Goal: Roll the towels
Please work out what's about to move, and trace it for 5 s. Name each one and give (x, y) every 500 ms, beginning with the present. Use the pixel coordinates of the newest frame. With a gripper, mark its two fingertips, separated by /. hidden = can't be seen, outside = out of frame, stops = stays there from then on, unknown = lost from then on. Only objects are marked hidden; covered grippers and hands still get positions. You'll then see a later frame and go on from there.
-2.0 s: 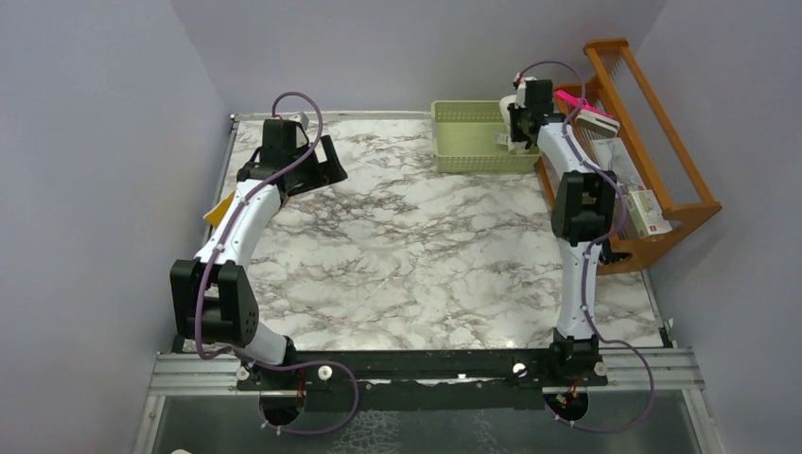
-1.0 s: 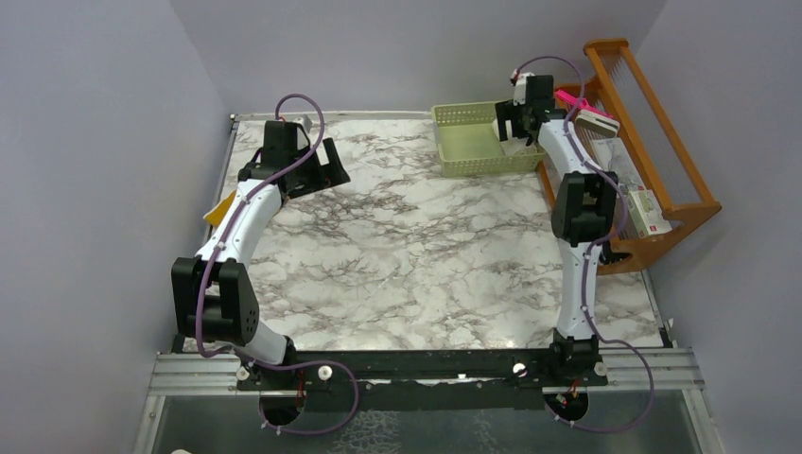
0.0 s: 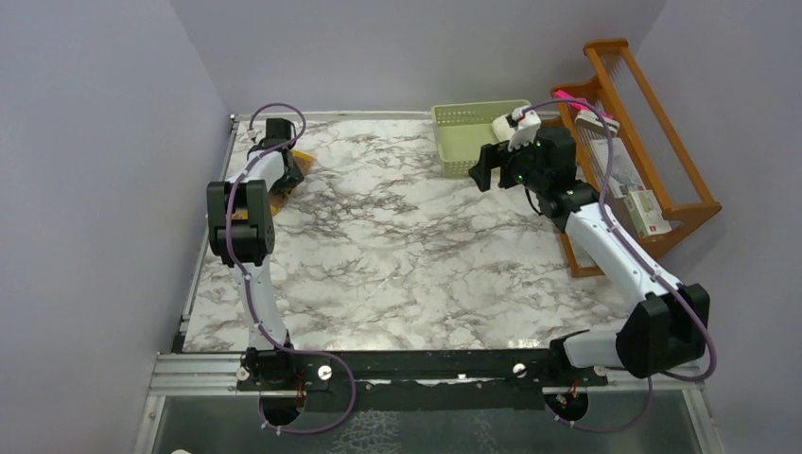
yellow and brown bear towel: (271, 189) (316, 165) (377, 179) (395, 230) (396, 242) (397, 241) (398, 239) (399, 237) (399, 235) (396, 234) (395, 206)
robot's left gripper: (279, 192)/(291, 186) (314, 157)/(315, 157) (276, 131)/(315, 119) (281, 232)/(310, 215) (331, 251)/(356, 243) (334, 252)/(359, 245) (334, 248)/(359, 242) (344, 245)/(368, 241) (358, 242)/(376, 238) (353, 235)/(355, 234) (333, 204)/(333, 204)
robot's right gripper: (471, 170)/(502, 159) (475, 173)/(506, 162) (480, 163)/(514, 152) (442, 219)/(469, 205) (461, 261)/(486, 256) (467, 273)/(486, 270) (469, 257)/(471, 257) (470, 244)/(472, 243) (472, 243)/(474, 242) (472, 242)/(474, 241) (476, 236)/(478, 235)

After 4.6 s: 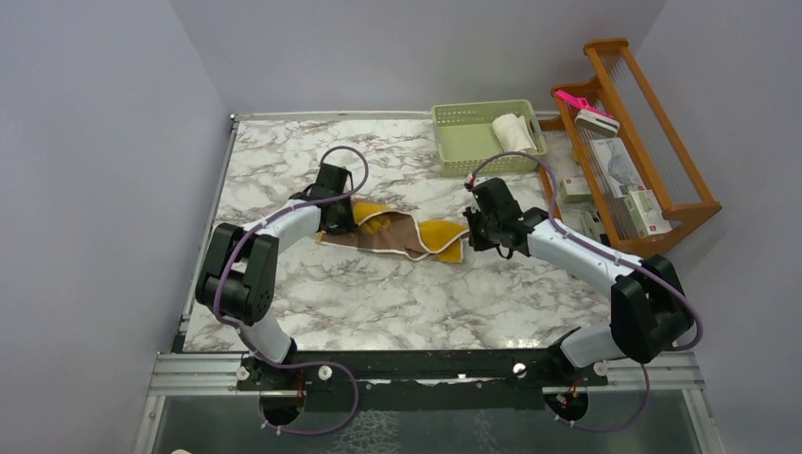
yellow and brown bear towel: (395, 233) (395, 199) (395, 165) (388, 211) (381, 259) (380, 223) (381, 215) (431, 218) (481, 223) (503, 227) (504, 226)
robot's left gripper: (352, 231)/(352, 231) (321, 196)/(321, 196) (258, 134)/(258, 134) (240, 202)/(241, 202) (295, 214)/(295, 214) (295, 180)/(295, 180) (289, 178)/(289, 178) (254, 173)/(254, 173) (274, 186)/(276, 185) (411, 246)/(426, 248) (443, 232)/(458, 235)
robot's right gripper: (472, 241)/(474, 241) (477, 227)/(479, 226) (499, 157)/(501, 156) (505, 193)/(507, 192) (466, 221)/(467, 221) (465, 183)/(467, 183) (479, 182)/(481, 182) (511, 168)/(513, 168) (511, 187)/(513, 186) (500, 194)/(502, 193) (500, 190)/(502, 190)

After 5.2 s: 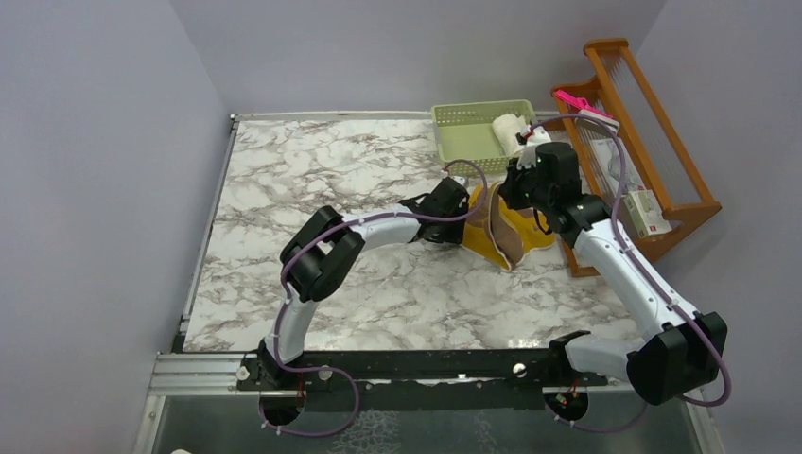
yellow and brown bear towel: (505, 226) (494, 224) (413, 196) (387, 226) (381, 231) (375, 224) (372, 201) (380, 182) (378, 215) (374, 224) (372, 210)
robot's left gripper: (446, 234)/(460, 237) (438, 234)/(439, 234) (324, 158)/(324, 158) (252, 220)/(253, 220) (293, 229)/(293, 229) (297, 179)/(297, 179) (284, 172)/(285, 172) (253, 145)/(253, 144) (248, 180)/(248, 179) (284, 211)/(284, 211) (285, 178)/(286, 177)
robot's right gripper: (501, 189)/(503, 189) (503, 188)/(505, 187) (502, 168)/(505, 167) (519, 192)/(521, 191) (486, 208)/(488, 207) (459, 180)/(460, 180) (459, 166)/(460, 166) (490, 145)/(492, 144) (510, 180)/(512, 180) (471, 203)/(473, 203) (461, 176)/(463, 176)

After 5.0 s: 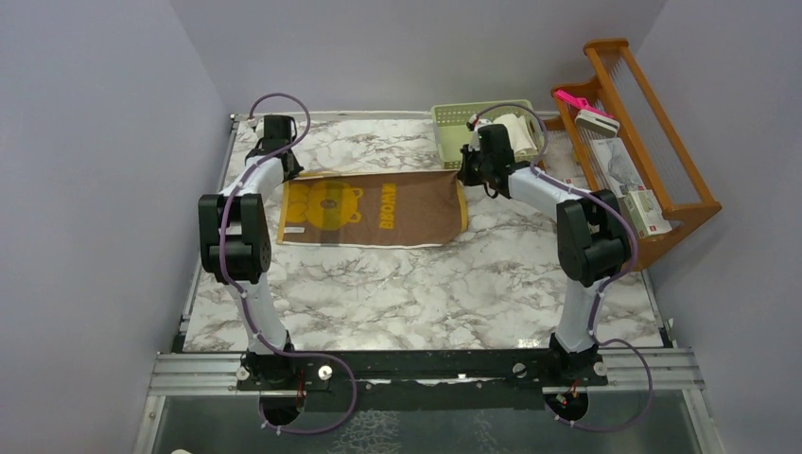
yellow and brown bear towel: (372, 209) (373, 219) (374, 223) (374, 225) (373, 226) (373, 226) (370, 226) (363, 226) stops
robot's left gripper: (285, 176)/(286, 176) (281, 216)/(282, 216) (282, 230)/(282, 230) (279, 245)/(280, 244) (263, 233)/(292, 211) (265, 232)/(284, 221) (277, 231)/(282, 229) (275, 232)/(275, 232) (258, 230)/(258, 230) (247, 213)/(280, 199) (382, 220)/(397, 218)
robot's right gripper: (461, 176)/(463, 175) (466, 200)/(468, 200) (468, 224)/(470, 224) (462, 238)/(478, 235) (456, 218)/(482, 210) (448, 216)/(471, 208) (450, 216)/(472, 207) (452, 214)/(475, 206) (443, 206)/(465, 206) (438, 217)/(454, 218) (436, 217)/(450, 220)

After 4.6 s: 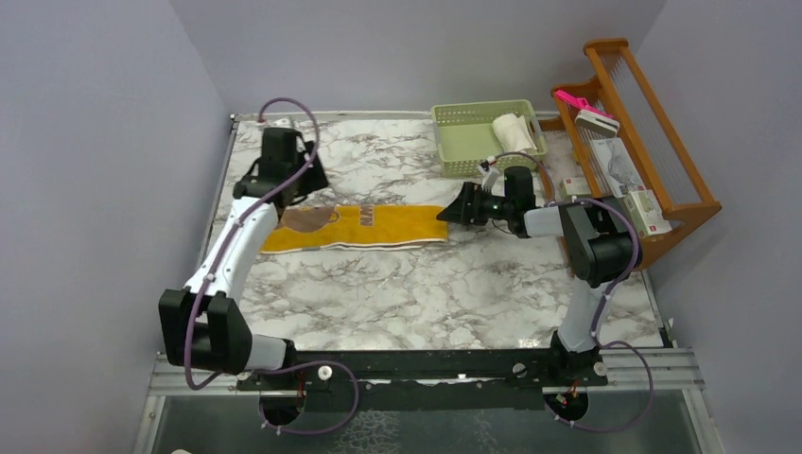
robot's left gripper: (295, 187)/(321, 178) (394, 221)/(406, 219) (408, 221)/(410, 220) (414, 217)/(415, 217) (412, 220)/(412, 220) (408, 224)/(408, 224) stops
robot's right gripper: (437, 217)/(452, 219) (436, 217)/(449, 220) (428, 216)/(442, 218) (426, 225)/(439, 228) (452, 209)/(471, 213) (444, 216)/(459, 221) (438, 225)/(449, 229) (433, 233)/(444, 242) (444, 236)/(449, 240) (457, 242)/(458, 243) (455, 250)/(458, 251)

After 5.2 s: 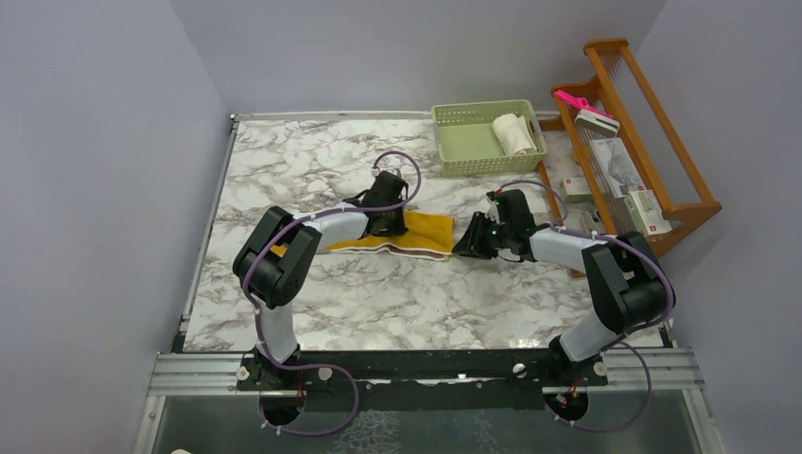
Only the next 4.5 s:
yellow and brown bear towel: (358, 232) (352, 234) (350, 235) (350, 235) (342, 235) (330, 235) stops
robot's left gripper: (402, 230)/(402, 230) (329, 202)/(354, 196) (247, 243)/(265, 230) (253, 245)/(264, 237) (260, 241)/(260, 240) (224, 191)/(225, 190) (316, 213)/(316, 213) (347, 225)/(348, 225) (341, 222)/(373, 217) (276, 216)/(285, 211)
robot's right gripper: (454, 249)/(461, 252) (451, 248)/(465, 253) (446, 247)/(459, 250) (446, 245)/(459, 247) (447, 245)/(460, 246) (448, 247)/(462, 247) (451, 247)/(465, 248) (452, 248)/(466, 248) (450, 248)/(465, 248) (346, 239)/(353, 236)

